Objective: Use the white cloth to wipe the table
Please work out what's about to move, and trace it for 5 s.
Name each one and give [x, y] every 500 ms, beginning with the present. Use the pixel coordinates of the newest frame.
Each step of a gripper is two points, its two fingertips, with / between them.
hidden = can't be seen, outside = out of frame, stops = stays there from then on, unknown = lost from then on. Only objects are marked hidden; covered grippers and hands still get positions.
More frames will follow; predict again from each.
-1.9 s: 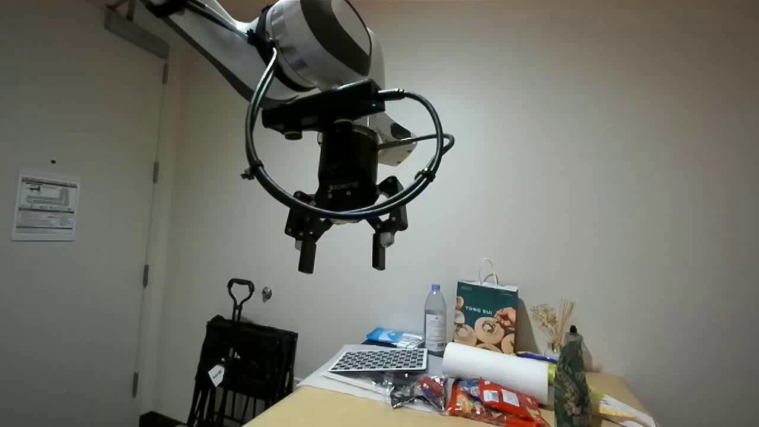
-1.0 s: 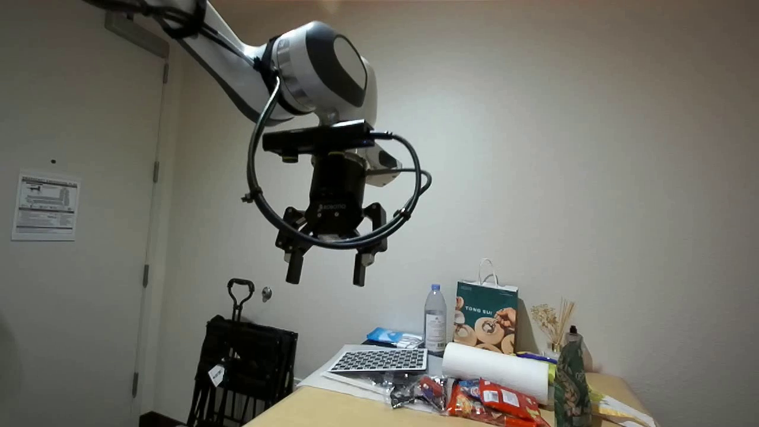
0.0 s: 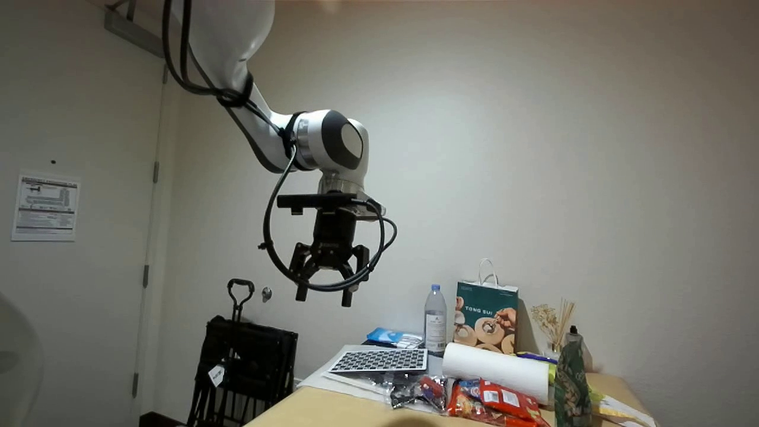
gripper: [345, 307]/[303, 302] [390, 335]/[358, 328] [398, 338]/[367, 331] [419, 365]/[391, 358] [425, 370]/[398, 363] [439, 394]/[404, 388] [462, 415]/[424, 408] [462, 426]/[424, 419] outside outside outside

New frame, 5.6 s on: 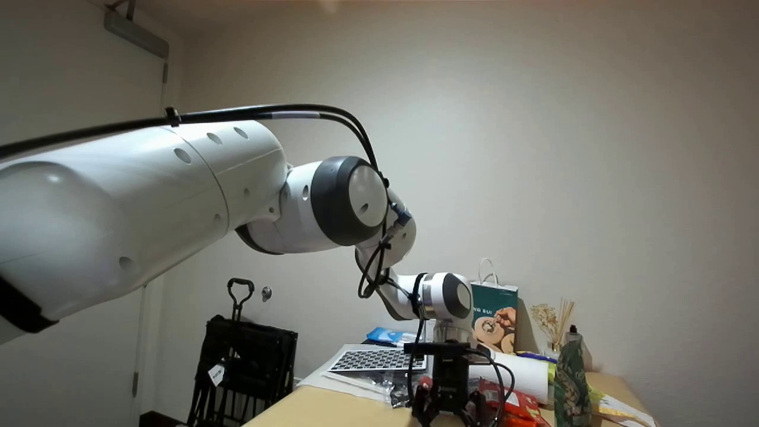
gripper: outside outside outside outside outside [403, 420]/outside [409, 411]/[374, 423] [416, 418]/[380, 419] [399, 421]/[367, 415] [395, 421]/[365, 412] [402, 411]/[374, 402]

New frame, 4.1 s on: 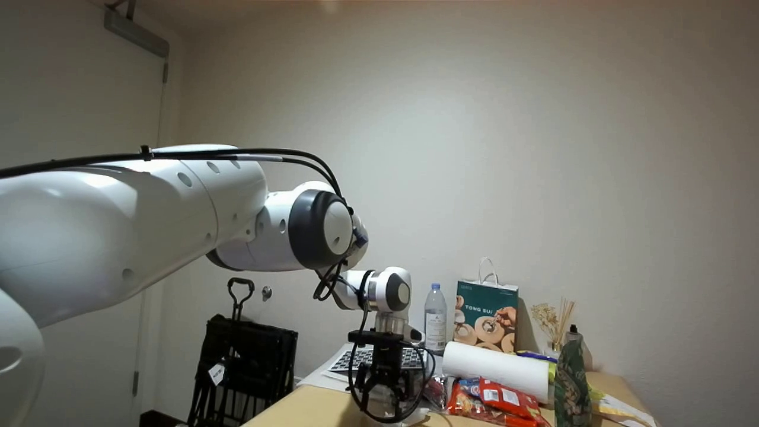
white cloth: [404, 419] [404, 419] [404, 419] [404, 419] [404, 419] [405, 419] [405, 419] [396, 415] [377, 409] [361, 408] [346, 406]
gripper: [396, 421]/[365, 414] [396, 420]/[366, 411] [403, 410]/[374, 401] [398, 412]/[372, 402] [406, 423]/[388, 408] [407, 422]/[392, 407] [403, 422]/[397, 414] [401, 424]/[401, 424] [369, 415]/[368, 414] [364, 413]/[363, 413] [342, 407]/[342, 407]

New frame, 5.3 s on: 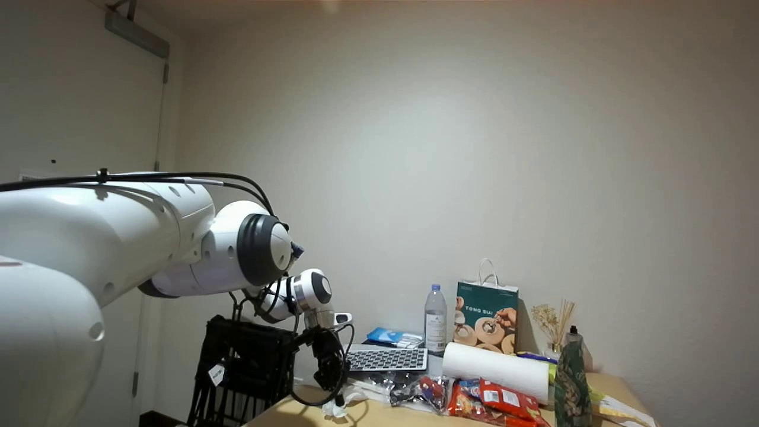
white cloth: [340, 404] [318, 402] [311, 403] [306, 404] [329, 412] [345, 411] [384, 419] [393, 420] hidden [430, 425] [394, 413]
gripper: [341, 406]/[340, 406] [320, 402]/[319, 402] [302, 397]/[300, 398] [308, 404]/[307, 405] [336, 414]/[334, 415] [346, 414]/[346, 414] outside outside outside outside [401, 415]/[401, 415]

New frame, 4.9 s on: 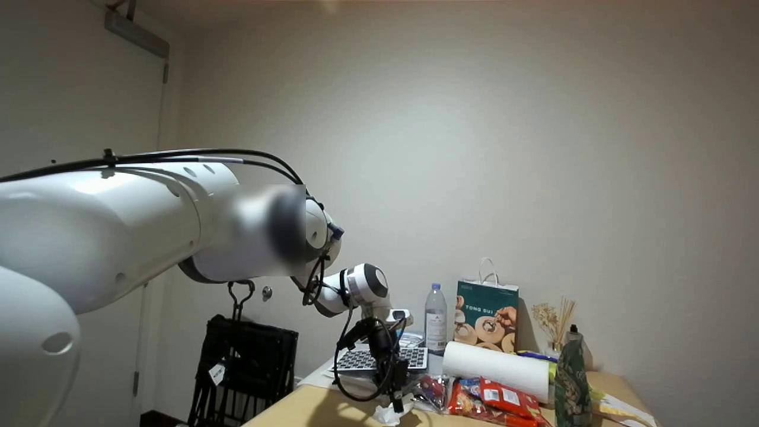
white cloth: [393, 412] [404, 422] [402, 418] [367, 397] [374, 398] [376, 399] [363, 401] [356, 407] [360, 406] [358, 414] [379, 423]
gripper: [400, 413]/[399, 414] outside outside [365, 396]/[364, 396] [370, 395]/[369, 396] [375, 396]/[374, 397] [360, 405]/[359, 406] [358, 408]/[357, 408] [361, 405]/[360, 405] [348, 420]/[347, 420] outside

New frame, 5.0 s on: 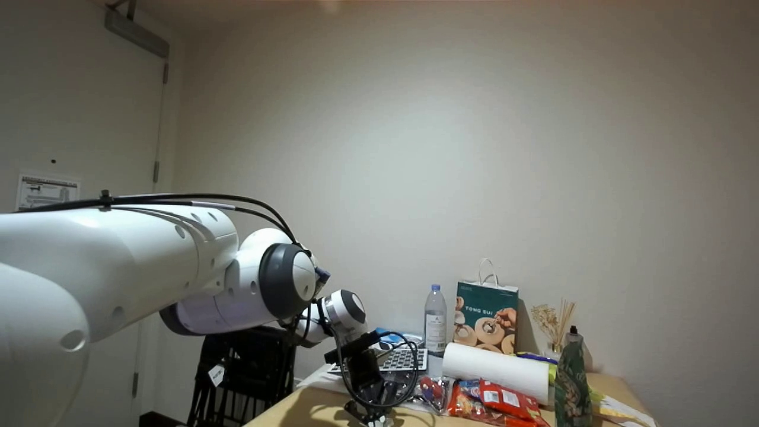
white cloth: [379, 423] hidden hidden [334, 400] [324, 398] [296, 387] [297, 381] [309, 388] [323, 405] [353, 412] [383, 420]
gripper: outside outside outside [350, 422]/[349, 422] [338, 409]/[337, 409] [294, 395]/[293, 395] [294, 386]/[293, 387] [311, 396]/[310, 397] [320, 417]/[319, 418] [346, 422]/[345, 423] outside

